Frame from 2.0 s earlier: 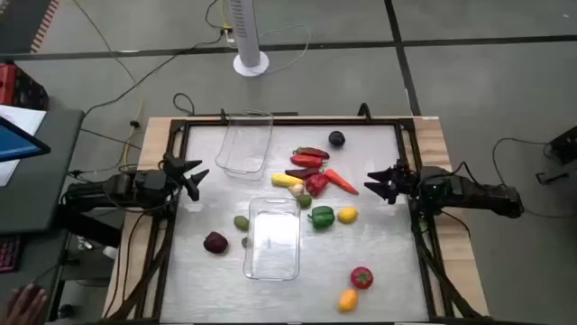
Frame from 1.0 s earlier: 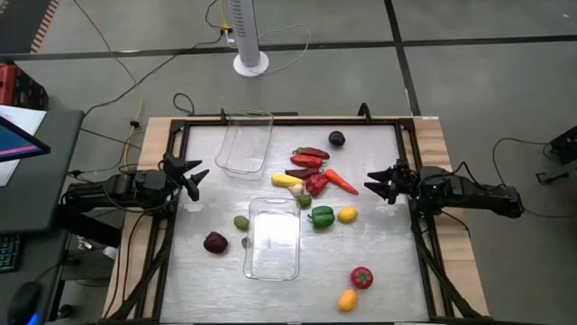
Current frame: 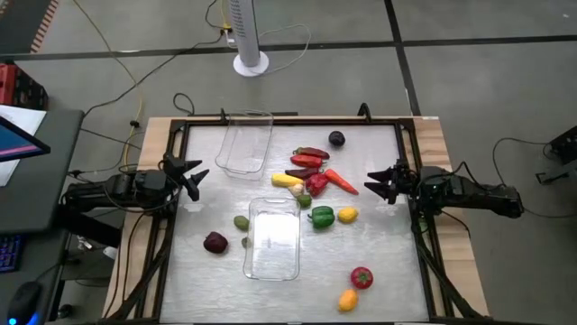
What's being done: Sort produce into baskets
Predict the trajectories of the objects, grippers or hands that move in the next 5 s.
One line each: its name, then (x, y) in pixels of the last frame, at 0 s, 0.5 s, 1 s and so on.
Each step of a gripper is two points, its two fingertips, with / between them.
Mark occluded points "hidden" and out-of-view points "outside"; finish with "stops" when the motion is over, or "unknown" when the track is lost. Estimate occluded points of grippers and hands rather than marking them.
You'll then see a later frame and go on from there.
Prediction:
robot's left gripper: (202, 162)/(208, 170) (201, 161)/(208, 169) (179, 142)/(189, 146) (181, 143)/(191, 147) (190, 139)/(192, 138) (186, 137)/(188, 135) (196, 139)/(194, 141) (211, 133)/(212, 138) (213, 130)/(216, 136) (227, 179)/(231, 186) (213, 220)/(217, 232)
robot's right gripper: (364, 184)/(367, 174) (364, 184)/(367, 174) (364, 184)/(367, 174) (364, 185)/(368, 174) (370, 167)/(371, 158) (382, 157)/(378, 148) (369, 157)/(368, 150) (358, 145)/(358, 132) (347, 130)/(348, 118) (321, 155)/(330, 136) (333, 161)/(342, 140)

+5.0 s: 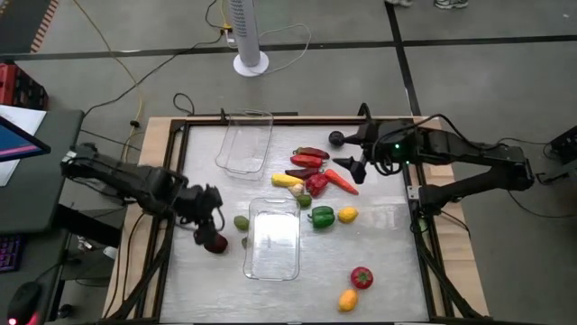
dark red apple: (215, 243) (215, 243) (217, 242) hidden hidden (280, 261) (282, 261) stops
olive green oval fruit: (242, 223) (242, 223) (242, 223) (242, 223) hidden hidden hidden hidden (242, 222) (242, 170) (242, 155)
robot's left gripper: (213, 220)/(217, 232) (214, 233)/(215, 250) (215, 233)/(211, 255) (213, 229)/(212, 245) (256, 203)/(256, 220) (256, 211)/(255, 231) (242, 211)/(241, 229) (243, 215)/(241, 231) (239, 220)/(239, 228) (239, 167)/(242, 176) (234, 144)/(243, 157)
robot's right gripper: (333, 161)/(342, 140) (334, 160)/(344, 140) (334, 159)/(344, 140) (334, 156)/(345, 138) (334, 150)/(346, 133) stops

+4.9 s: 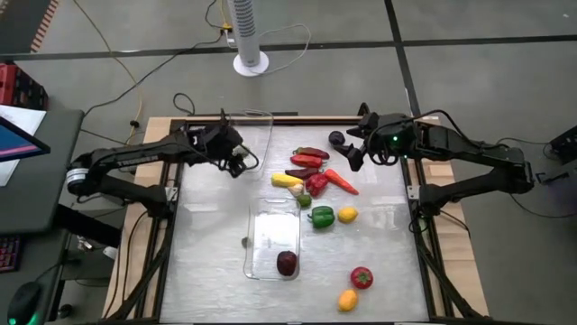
olive green oval fruit: (240, 152) (253, 166) stops
robot's left gripper: (234, 143)/(243, 154) (235, 175)/(239, 189) (228, 233)/(228, 247) (241, 230)/(240, 245) (248, 238)/(247, 255) (246, 242)/(246, 251) (236, 213)/(236, 213) (232, 240)/(231, 246) (243, 237)/(244, 253) (244, 233)/(244, 249) (248, 239)/(247, 254)

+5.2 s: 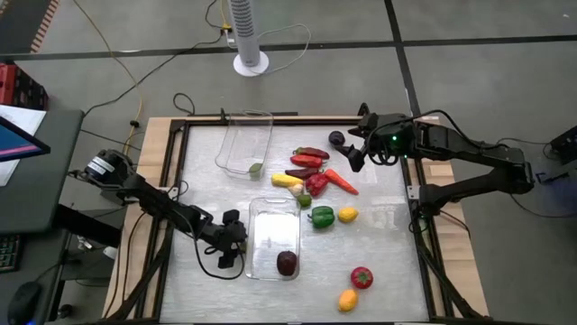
strawberry: (243, 246) (240, 241) (237, 209) (234, 160) (232, 160) (232, 162) hidden hidden hidden hidden hidden
garlic bulb: (296, 190) (296, 190) (296, 190) (296, 190) (296, 190) (296, 190) (295, 185) (293, 180) (292, 175) stops
yellow squash: (287, 181) (287, 181) (287, 181) (287, 181) (287, 181) (287, 181) (286, 173) (284, 164) (283, 155) stops
bright red chili pepper: (307, 161) (307, 161) (307, 161) (307, 161) (307, 161) hidden hidden hidden hidden hidden (313, 151)
dark red chili pepper: (312, 153) (312, 153) (312, 153) (312, 153) (312, 153) hidden hidden hidden (315, 141) stops
robot's left gripper: (248, 238)/(247, 252) (248, 241)/(248, 247) (239, 206)/(241, 211) (238, 143)/(243, 150) (240, 141)/(253, 149) (246, 132)/(256, 141) (244, 147)/(253, 156) (244, 150)/(253, 159) stops
robot's right gripper: (335, 148)/(348, 131) (335, 148)/(348, 131) (335, 142)/(348, 126) (320, 152)/(332, 137) (313, 181)/(321, 162) (294, 191)/(297, 172) (293, 187)/(296, 170) (299, 184)/(300, 170) (291, 179)/(294, 167) (284, 183)/(288, 166) (287, 182)/(289, 171)

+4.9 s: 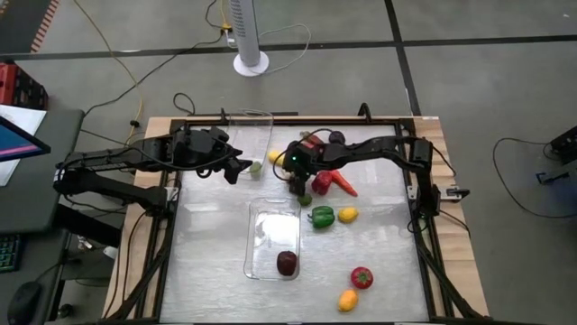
garlic bulb: (294, 176) (288, 165) (284, 194) (281, 222) (281, 227) stops
robot's left gripper: (242, 153)/(251, 162) (240, 155)/(249, 165) (233, 145)/(244, 153) (233, 143)/(244, 151) (256, 187)/(261, 199) (274, 180)/(280, 195) (273, 174)/(280, 190) (275, 219)/(280, 231) (282, 252)/(293, 260) (282, 244)/(296, 254) (275, 205)/(287, 220)
robot's right gripper: (287, 183)/(289, 171) (285, 171)/(286, 162) (287, 213)/(282, 202) (297, 215)/(294, 198) (315, 189)/(316, 171) (331, 175)/(336, 160) (340, 192)/(348, 179) (344, 193)/(351, 180) (354, 184)/(360, 170) stops

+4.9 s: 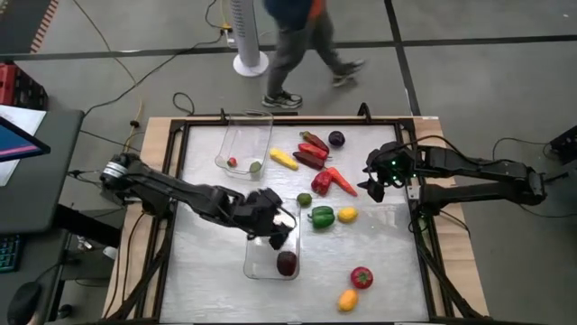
dark red apple: (287, 263) (287, 263) (287, 263) (287, 263) (287, 263) (283, 258) (282, 252) (259, 188) (244, 152) stops
robot's left gripper: (281, 213)/(293, 228) (267, 188)/(282, 200) (284, 242)/(290, 259) (289, 246)/(295, 266) (284, 247)/(288, 267) (282, 249)/(286, 268) (282, 250)/(286, 264) (254, 171)/(264, 184) (238, 148)/(249, 159) (233, 141)/(244, 157) (254, 129)/(267, 145)
robot's right gripper: (357, 185)/(362, 171) (356, 185)/(362, 170) (355, 184)/(361, 170) (355, 184)/(361, 170) (355, 184)/(361, 170) (355, 184)/(360, 169) (354, 183)/(360, 169) (350, 180)/(356, 166) (348, 187)/(353, 173) (329, 207)/(331, 187) (327, 229)/(322, 207)

